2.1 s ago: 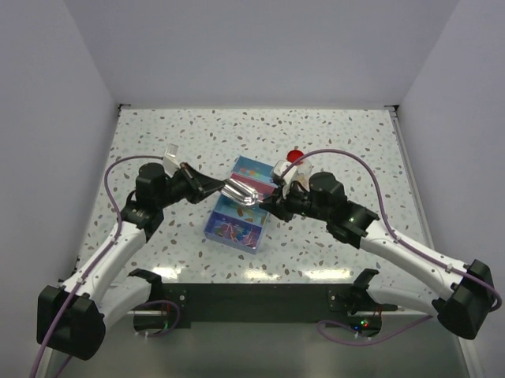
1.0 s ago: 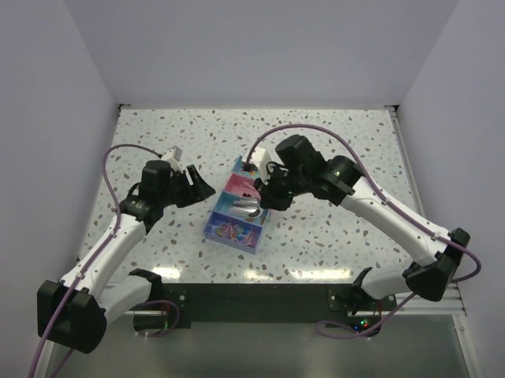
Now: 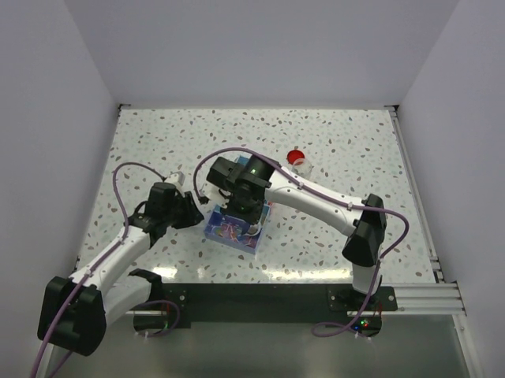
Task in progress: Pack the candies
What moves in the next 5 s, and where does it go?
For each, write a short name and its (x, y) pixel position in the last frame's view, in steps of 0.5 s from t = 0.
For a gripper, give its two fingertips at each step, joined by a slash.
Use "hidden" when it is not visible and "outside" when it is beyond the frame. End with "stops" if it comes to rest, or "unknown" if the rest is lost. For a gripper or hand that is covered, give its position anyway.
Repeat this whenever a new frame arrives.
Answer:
robot's left gripper: (194, 218)/(202, 216) (199, 221)/(206, 219) (201, 224)/(207, 222) (201, 223)/(207, 221) (202, 221)/(208, 219) (201, 222)/(208, 220) (204, 221)/(210, 219) stops
robot's right gripper: (253, 221)/(253, 218) (260, 225)/(260, 223) (254, 228)/(254, 225) (252, 227)/(252, 224) (249, 224)/(249, 221) (252, 226)/(253, 223) (252, 232)/(253, 229) (255, 235)/(256, 232) (248, 231)/(249, 229) (236, 226)/(237, 223) (250, 233)/(251, 230)

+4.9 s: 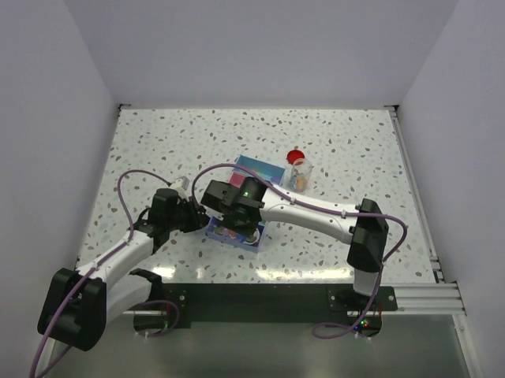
robot's right gripper: (248, 232)/(249, 229) (254, 234)/(255, 232) (256, 237)/(257, 234) (255, 236)/(257, 234) (244, 229)/(246, 226) (257, 237)/(257, 237) (261, 244)/(265, 235) (267, 230)/(276, 221) (267, 244)/(273, 239) (268, 234)/(270, 233) (269, 230)/(271, 228)

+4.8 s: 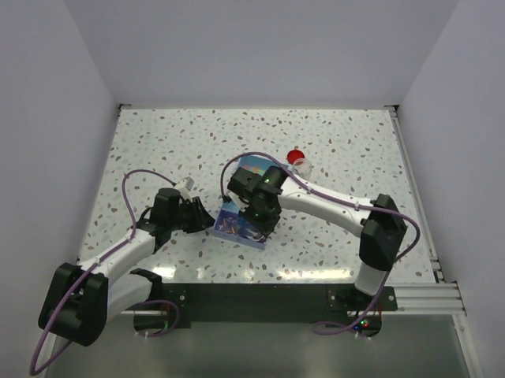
robot's right gripper: (267, 235)/(268, 233) (267, 226)/(268, 224) (274, 231)/(275, 228) (270, 230)/(271, 227) (272, 233)/(273, 231) (271, 233)/(271, 231) (272, 239)/(273, 237) (257, 232)/(259, 230) (254, 230)/(255, 228) (266, 229)/(267, 227) (265, 232)/(266, 230)

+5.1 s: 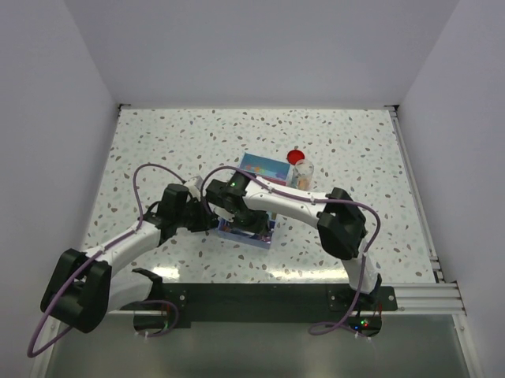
four-compartment candy tray: (255, 201) (256, 202) (252, 199) (248, 198) (244, 196) (241, 194) (241, 194) stops
metal scoop: (247, 228) (245, 230) (242, 228) (237, 226) (235, 223) (234, 222) (233, 222) (233, 223) (231, 221) (227, 216) (224, 211)
robot's left gripper: (215, 224)/(220, 224) (215, 224)/(220, 223) (212, 221)/(216, 221) (208, 221)/(213, 220) (205, 221)/(210, 221) (204, 221)/(209, 221) (202, 221)/(208, 220) (202, 221)/(207, 220) (202, 220)/(206, 220) (196, 218)/(201, 217) (185, 202)/(196, 200)
robot's right gripper: (266, 234)/(266, 232) (262, 238)/(263, 236) (254, 236)/(255, 234) (249, 232)/(250, 230) (243, 224)/(244, 222) (243, 225)/(244, 223) (243, 229)/(245, 226) (244, 229)/(245, 228) (244, 228)/(245, 227) (242, 224)/(243, 223) (240, 220)/(240, 218)

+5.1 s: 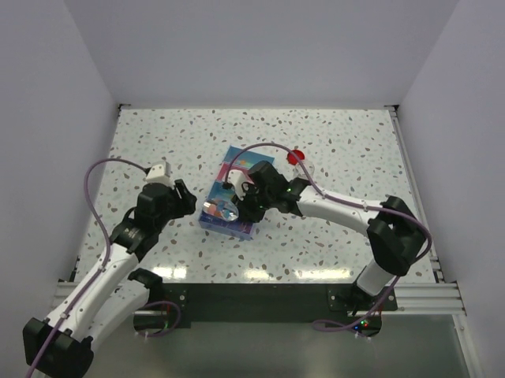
metal scoop: (224, 210) (242, 187) (291, 173) (309, 173) (312, 172) (307, 171) (304, 173) hidden hidden hidden hidden
robot's left gripper: (180, 200)/(195, 197) (157, 188)/(185, 183) (153, 184)/(182, 182) (147, 183)/(177, 181) (146, 183)/(177, 181) (146, 183)/(177, 181) (146, 183)/(176, 181) (146, 183)/(176, 181) (148, 183)/(178, 182) (150, 184)/(180, 183) (159, 187)/(187, 184)
robot's right gripper: (240, 219)/(241, 217) (261, 197)/(262, 196) (312, 183)/(314, 182) (332, 187)/(333, 185) (339, 188)/(341, 186) (335, 185)/(336, 184) (338, 182)/(339, 181) (337, 180)/(338, 178) (356, 184)/(358, 183) (366, 212)/(368, 212) (355, 202)/(376, 211)

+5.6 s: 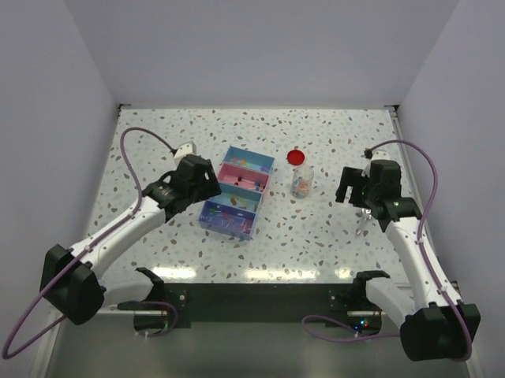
four-compartment candy tray: (237, 192) (237, 192) (238, 200) (191, 178) (183, 164) stops
clear glass jar: (302, 182) (302, 182) (306, 183) (306, 183) (306, 183) (306, 183) (307, 182) (299, 186) (279, 201) (269, 211) (260, 221)
robot's left gripper: (198, 192)/(218, 186) (220, 206)/(232, 201) (209, 196)/(209, 196) (164, 176)/(164, 176) (154, 154)/(167, 154) (163, 141)/(185, 140) (163, 186)/(190, 187) (161, 185)/(188, 185) stops
robot's right gripper: (337, 193)/(363, 196) (320, 198)/(347, 195) (317, 201)/(343, 196) (315, 198)/(341, 192) (314, 181)/(339, 177) (318, 178)/(340, 177) (310, 173)/(329, 172) (310, 174)/(311, 174) (275, 195)/(276, 195) (260, 210)/(272, 199) (301, 151)/(316, 149)

